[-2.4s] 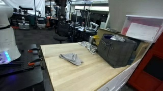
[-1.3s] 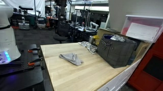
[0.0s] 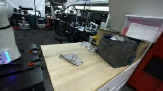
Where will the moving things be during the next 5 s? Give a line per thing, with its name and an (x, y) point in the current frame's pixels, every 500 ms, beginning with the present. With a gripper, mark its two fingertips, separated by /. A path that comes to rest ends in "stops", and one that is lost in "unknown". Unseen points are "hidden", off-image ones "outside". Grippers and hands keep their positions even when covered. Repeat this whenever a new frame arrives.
grey towel: (72, 58) (72, 58) (72, 58) (72, 58) (72, 58) (72, 58) (71, 57) (70, 54) stops
gripper: (67, 35)/(65, 33) (71, 46)/(69, 43) (73, 56)/(72, 52) (76, 62)/(76, 57) (72, 62)/(73, 59) (72, 60)/(73, 59) (73, 52)/(74, 52) (71, 42)/(71, 42) (66, 39)/(66, 38) (67, 39)/(67, 37) (69, 45)/(69, 42)

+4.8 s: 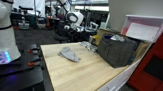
grey towel: (69, 54) (69, 54) (69, 54) (69, 54) (69, 54) (69, 54) (69, 55) (68, 57) (67, 60) (67, 59) (67, 65)
gripper: (68, 43)/(69, 40) (69, 48)/(69, 45) (69, 54)/(69, 49) (68, 60)/(70, 55) (70, 61)/(72, 57) (71, 60)/(72, 58) (72, 58)/(72, 58) (70, 59)/(71, 59) (67, 56)/(67, 56) (65, 52)/(66, 52) (65, 51)/(65, 51)

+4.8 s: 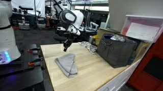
grey towel: (67, 65) (67, 65) (67, 65) (67, 65) (67, 65) (67, 65) (67, 65) (67, 64) (69, 63) (69, 57) (70, 53)
gripper: (65, 51)/(65, 51) (64, 53)/(65, 53) (62, 60)/(67, 58) (64, 58)/(69, 56) (67, 55)/(70, 53) (70, 57)/(72, 55) (70, 56)/(72, 55) (69, 59)/(71, 56) (70, 57)/(71, 57) (69, 53)/(69, 52) (71, 48)/(71, 47)

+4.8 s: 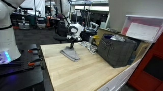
grey towel: (70, 54) (71, 53) (71, 53) (71, 53) (71, 53) (71, 53) (71, 53) (68, 53) (63, 54) (59, 54) (58, 55)
gripper: (70, 49)/(70, 49) (72, 47)/(71, 46) (77, 49)/(76, 46) (75, 53)/(76, 50) (73, 54)/(75, 51) (74, 55)/(75, 54) (75, 54)/(75, 54) (69, 52)/(69, 51) (55, 46)/(56, 46) (53, 42)/(53, 41) (59, 43)/(58, 41)

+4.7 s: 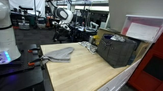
grey towel: (58, 55) (58, 55) (58, 55) (58, 55) (59, 55) (59, 55) (67, 52) (71, 51) stops
gripper: (54, 42)/(53, 40) (64, 44)/(63, 42) (73, 46)/(71, 44) (73, 50)/(71, 47) (70, 52)/(69, 50) (70, 51)/(69, 50) (79, 46)/(79, 46) (84, 42)/(83, 41) (85, 44)/(83, 42) (82, 49)/(80, 45) (78, 54)/(76, 50)

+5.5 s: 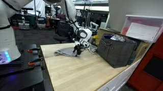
grey towel: (71, 52) (71, 52) (71, 52) (71, 52) (73, 56) (74, 57) stops
gripper: (76, 57)/(74, 53) (77, 57)/(75, 53) (77, 57)/(75, 53) (76, 57)/(75, 55) (81, 61)/(81, 61) (83, 63)/(82, 62) (84, 63)/(82, 60) (83, 64)/(82, 60) (85, 62)/(84, 58) (84, 60)/(84, 55) (83, 60)/(83, 56)

